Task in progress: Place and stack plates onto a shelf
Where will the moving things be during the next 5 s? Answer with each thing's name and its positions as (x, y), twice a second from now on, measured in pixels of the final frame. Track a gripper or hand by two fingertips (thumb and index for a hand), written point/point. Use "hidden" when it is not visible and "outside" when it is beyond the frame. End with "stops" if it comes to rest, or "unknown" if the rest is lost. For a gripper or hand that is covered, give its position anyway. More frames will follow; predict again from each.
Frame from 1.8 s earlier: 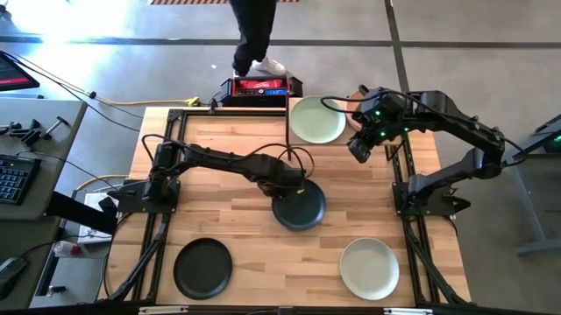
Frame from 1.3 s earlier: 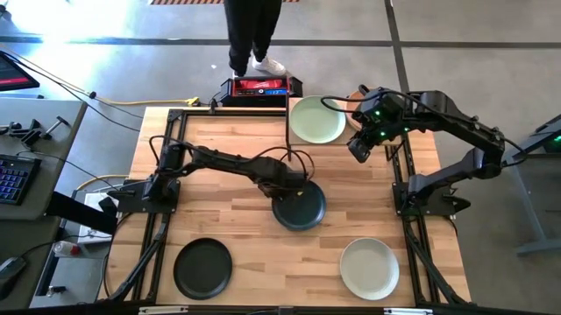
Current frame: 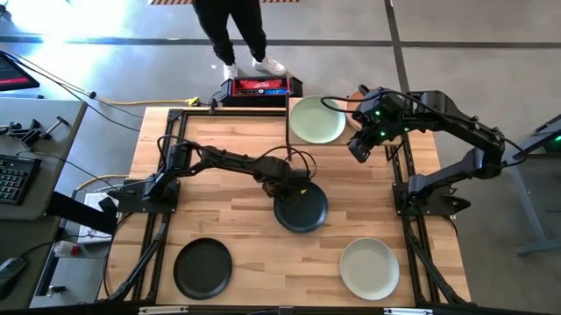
dark blue plate: (301, 207) (296, 216) (293, 218) (293, 189) (297, 142) (297, 100) (299, 91) (299, 87) (299, 87) (301, 90) (306, 93)
robot's left gripper: (275, 195)/(278, 198) (276, 198)/(277, 198) (274, 200)/(274, 200) (274, 182)/(274, 182) (276, 124)/(276, 124) (271, 85)/(271, 85) (272, 77)/(272, 77) (271, 75)/(271, 75) (272, 73)/(272, 73) (272, 73)/(273, 73) (275, 76)/(280, 81)
robot's right gripper: (349, 144)/(351, 141) (349, 144)/(351, 141) (349, 144)/(351, 141) (348, 143)/(351, 140) (334, 131)/(336, 128) (335, 100)/(338, 97) (338, 90)/(342, 86) (330, 90)/(337, 84) (323, 85)/(330, 80) (328, 82)/(328, 82) (333, 82)/(333, 82)

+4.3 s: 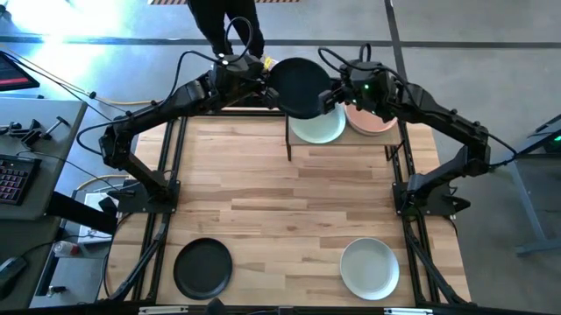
dark blue plate: (299, 88) (304, 92) (316, 93) (327, 98) (322, 106) (321, 108) (320, 111) (319, 115) stops
robot's left gripper: (273, 73)/(273, 73) (276, 77)/(279, 80) (269, 70)/(274, 76) (261, 77)/(266, 83) (254, 79)/(258, 86) stops
robot's right gripper: (327, 82)/(327, 81) (330, 81)/(330, 81) (346, 80)/(346, 80) (359, 86)/(359, 86) (349, 97)/(349, 97) (344, 107)/(344, 107) (342, 114)/(342, 114) (342, 113)/(342, 113) (339, 113)/(343, 114) (342, 113)/(346, 114) (338, 122)/(342, 123)

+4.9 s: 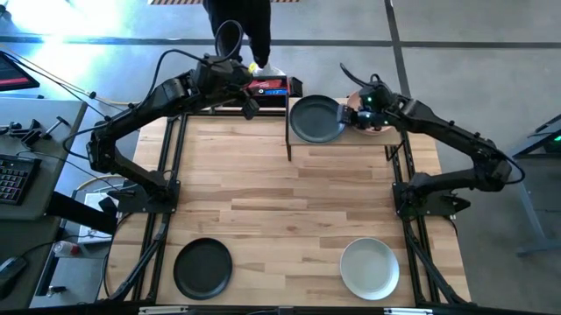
light grey plate: (369, 269) (369, 269) (369, 269) (369, 269) (369, 269) (369, 269) (369, 269) (366, 268) (359, 266) (352, 264) (332, 233)
hand on the left: outside outside (259, 9)/(253, 16) (244, 75)/(241, 82) (248, 88)/(244, 94) (248, 88)/(244, 94) (248, 88)/(244, 94) (249, 86)/(245, 92) (252, 82)/(248, 89) (254, 79)/(252, 86) (257, 78)/(255, 85)
hand on the right: outside outside outside (281, 8)/(287, 12) (271, 21)/(278, 28) (273, 28)/(279, 36) (274, 28)/(280, 36) (275, 26)/(281, 34) stops
robot's left gripper: (254, 80)/(258, 87) (241, 107)/(245, 113) (228, 128)/(232, 134) (228, 147)/(233, 152) (230, 164)/(234, 169) (229, 178)/(234, 183) (230, 183)/(235, 188) (231, 182)/(236, 187) (232, 182)/(237, 187) (242, 185)/(246, 191) (260, 181)/(263, 187)
robot's right gripper: (339, 119)/(344, 120) (326, 152)/(330, 151) (337, 195)/(340, 192) (352, 223)/(353, 217) (359, 239)/(359, 233) (361, 242)/(360, 235) (362, 242)/(362, 236) (363, 243)/(363, 240) (363, 244)/(363, 244) (356, 236)/(356, 236) (346, 210)/(346, 210)

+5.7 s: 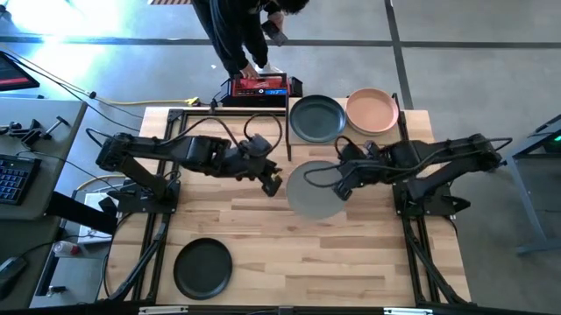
light grey plate: (316, 190) (314, 168) (311, 167) (308, 166) (306, 165) (306, 165) (304, 158) (300, 134) (297, 113) (295, 96) (294, 88)
hand on the left: (258, 74)/(255, 81) (260, 73)/(259, 80) (256, 75)/(253, 82) (251, 77)/(246, 84) (243, 67)/(237, 74) (238, 40)/(232, 48) (262, 19)/(256, 26) outside outside outside outside
robot's left gripper: (277, 165)/(281, 170) (276, 153)/(281, 156) (276, 152)/(281, 155) (276, 152)/(281, 156) (278, 152)/(278, 152) (278, 152)/(278, 152) (277, 146)/(277, 146) (271, 125)/(271, 125) (270, 93)/(270, 93) (269, 76)/(269, 76) (269, 75)/(269, 75)
robot's right gripper: (339, 168)/(339, 168) (339, 150)/(339, 150) (329, 147)/(329, 147) (328, 144)/(328, 144) (331, 145)/(331, 145) (331, 146)/(331, 146) (328, 140)/(333, 135) (332, 114)/(339, 109) (337, 103)/(344, 98) (332, 82)/(339, 79) (318, 86)/(325, 83)

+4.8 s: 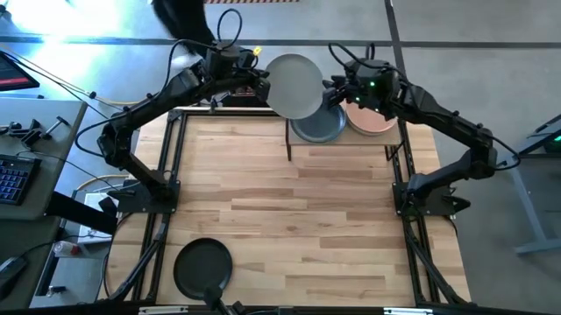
light grey plate: (294, 87) (295, 90) (295, 92) (299, 97) (327, 94) (328, 101) (322, 104) (317, 109) (317, 113) stops
robot's left gripper: (269, 74)/(269, 74) (269, 75)/(269, 75) (269, 75)/(269, 76) (268, 75)/(273, 79) (254, 64)/(258, 69) (248, 75)/(253, 80) stops
robot's right gripper: (324, 82)/(331, 79) (316, 89)/(321, 86) (319, 89)/(319, 89) (324, 93)/(324, 93) (357, 90)/(357, 90) (353, 97)/(353, 97) (344, 109)/(344, 109) (336, 117)/(336, 117) (340, 117)/(340, 117) stops

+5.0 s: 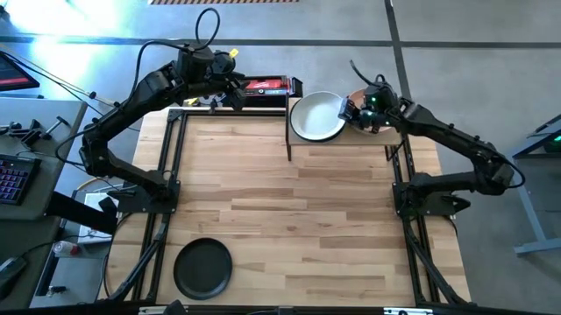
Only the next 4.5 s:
robot's left gripper: (245, 77)/(249, 82) (245, 77)/(249, 82) (245, 77)/(249, 82) (245, 77)/(249, 82) (243, 80)/(248, 85) (243, 80)/(248, 85) (242, 82)/(247, 87) (216, 116)/(220, 121) (214, 145)/(218, 151) (212, 180)/(214, 187)
robot's right gripper: (339, 116)/(343, 118) (342, 120)/(346, 123) (340, 127)/(344, 129) (337, 129)/(342, 131) (340, 126)/(345, 128) (339, 127)/(344, 130) (338, 128)/(342, 130) (328, 126)/(331, 127) (324, 146)/(327, 145) (328, 169)/(330, 166)

